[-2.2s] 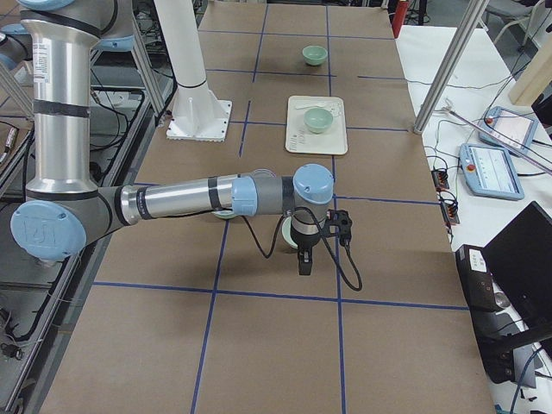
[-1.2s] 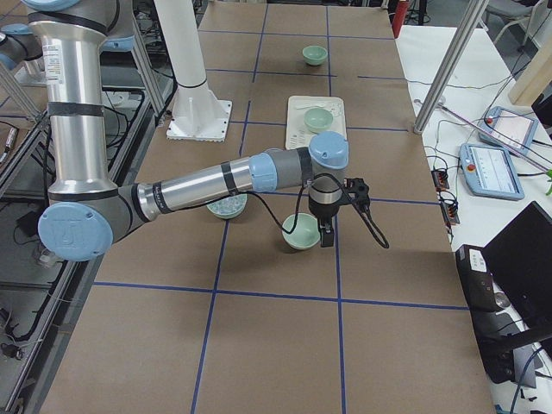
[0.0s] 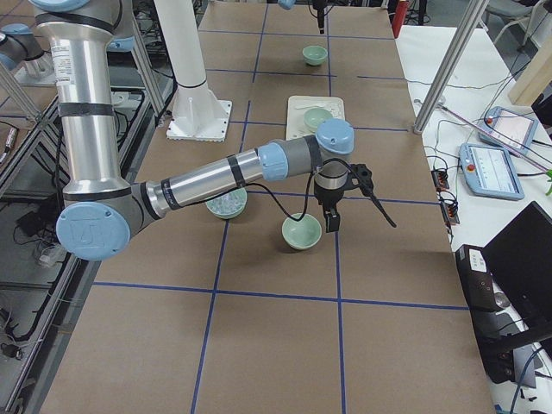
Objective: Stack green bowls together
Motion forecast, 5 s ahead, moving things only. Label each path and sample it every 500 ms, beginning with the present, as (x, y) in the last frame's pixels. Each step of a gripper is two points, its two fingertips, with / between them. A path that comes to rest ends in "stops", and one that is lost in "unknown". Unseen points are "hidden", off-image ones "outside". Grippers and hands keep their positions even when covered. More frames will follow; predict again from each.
empty green bowl: (315, 55) (315, 55) (320, 54) (325, 53) (337, 60) (331, 80) (324, 101) (320, 113) stops
robot's left gripper: (322, 28)/(322, 35) (317, 43)/(318, 49) (317, 50)/(317, 52) (321, 47)/(321, 47) (338, 54)/(338, 54) (333, 87)/(333, 87) (325, 103)/(325, 103) (321, 106)/(321, 106) (320, 105)/(321, 106) (320, 106)/(320, 106) (323, 101)/(323, 104)

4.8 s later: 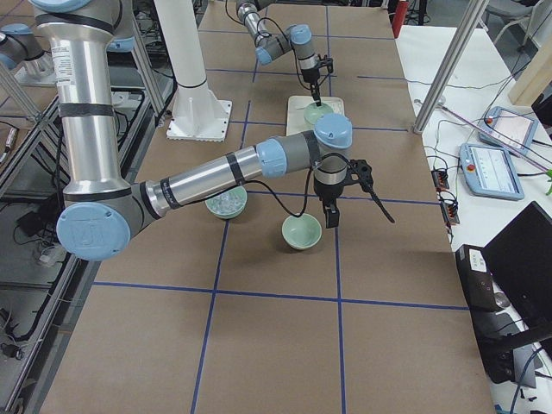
empty green bowl: (301, 232) (301, 232) (301, 232) (301, 232) (301, 232) (307, 207) (314, 178) (316, 154) (315, 132) (314, 110) (315, 111)
robot's left gripper: (320, 105)/(320, 107) (332, 76)/(331, 82) (345, 23)/(339, 33) outside stops
robot's right gripper: (323, 201)/(330, 226) (319, 199)/(324, 224) (311, 210)/(317, 234) (315, 230)/(319, 253) (307, 236)/(311, 256) (303, 248)/(304, 252) (314, 209)/(314, 210) (318, 134)/(318, 135) (314, 112)/(314, 113) (313, 119)/(313, 120) (313, 120)/(313, 121)

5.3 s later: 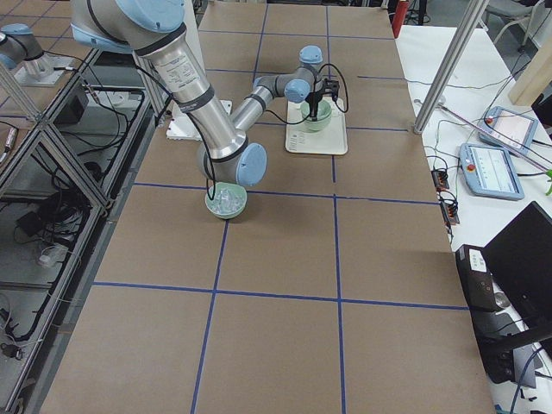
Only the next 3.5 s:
robot's right gripper: (315, 120)/(315, 121) (317, 123)/(317, 123) (314, 120)/(314, 127) (335, 119)/(338, 135) (354, 166)/(364, 187) (330, 232)/(339, 260) (310, 257)/(314, 287) (309, 260)/(313, 290)

